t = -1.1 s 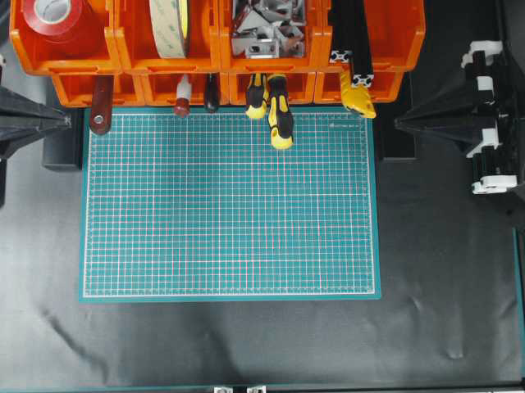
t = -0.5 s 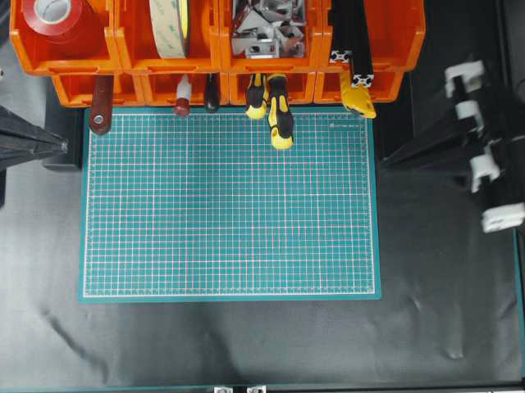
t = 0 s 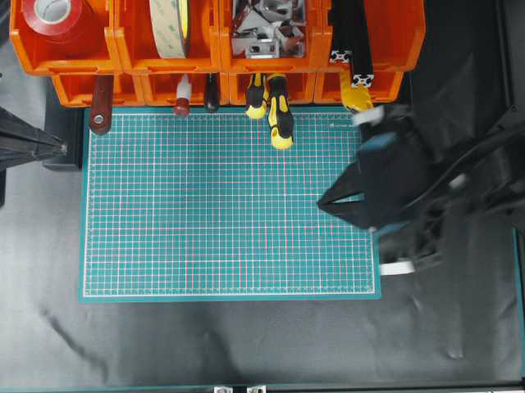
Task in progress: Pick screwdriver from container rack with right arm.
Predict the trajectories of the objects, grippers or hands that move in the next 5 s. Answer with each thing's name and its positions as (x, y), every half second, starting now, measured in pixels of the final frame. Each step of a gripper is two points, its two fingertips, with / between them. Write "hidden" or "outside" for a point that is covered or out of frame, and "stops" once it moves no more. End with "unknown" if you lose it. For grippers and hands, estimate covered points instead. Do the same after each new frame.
long yellow and black screwdriver: (278, 88) (278, 88) (278, 88) (278, 88) (278, 88) (280, 91) (285, 97) (289, 102) (306, 124) (329, 168) (300, 238)
robot's left gripper: (70, 146)/(69, 152) (70, 146)/(69, 152) (68, 147)/(67, 153) (68, 148)/(67, 154) (68, 148)/(67, 154) (69, 150)/(68, 156) (68, 150)/(67, 156) (65, 149)/(64, 155) (65, 149)/(64, 155) (61, 145)/(59, 151) (52, 140)/(51, 146)
robot's right gripper: (321, 207)/(319, 197) (290, 182)/(290, 175) (296, 195)/(296, 178) (293, 193)/(286, 152) (278, 167)/(274, 125) (277, 147)/(276, 105) (279, 139)/(281, 112) (290, 142)/(296, 117) (318, 165)/(328, 144) (350, 216)/(365, 197) (336, 313)/(346, 296)

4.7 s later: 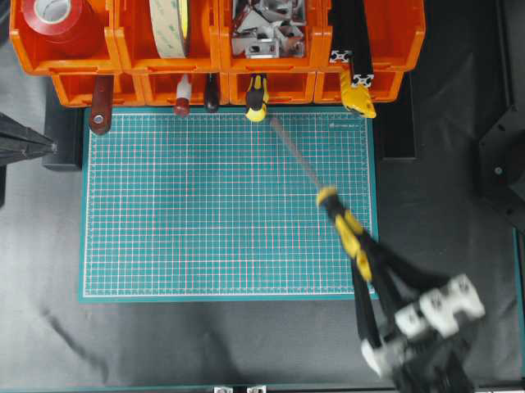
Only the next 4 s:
long yellow and black screwdriver: (330, 201) (280, 262) (235, 205) (239, 193) (247, 198) (255, 204) (259, 209) stops
robot's left gripper: (60, 145)/(59, 151) (35, 130)/(34, 137) (19, 123)/(18, 129) (19, 121)/(18, 128) (23, 123)/(22, 130) stops
robot's right gripper: (350, 262)/(365, 244) (311, 311)/(315, 295) (261, 242)/(259, 219) (256, 230)/(258, 204) (251, 247)/(250, 220) (254, 264)/(250, 220) (254, 264)/(250, 215) (258, 253)/(262, 202) (273, 248)/(288, 188)

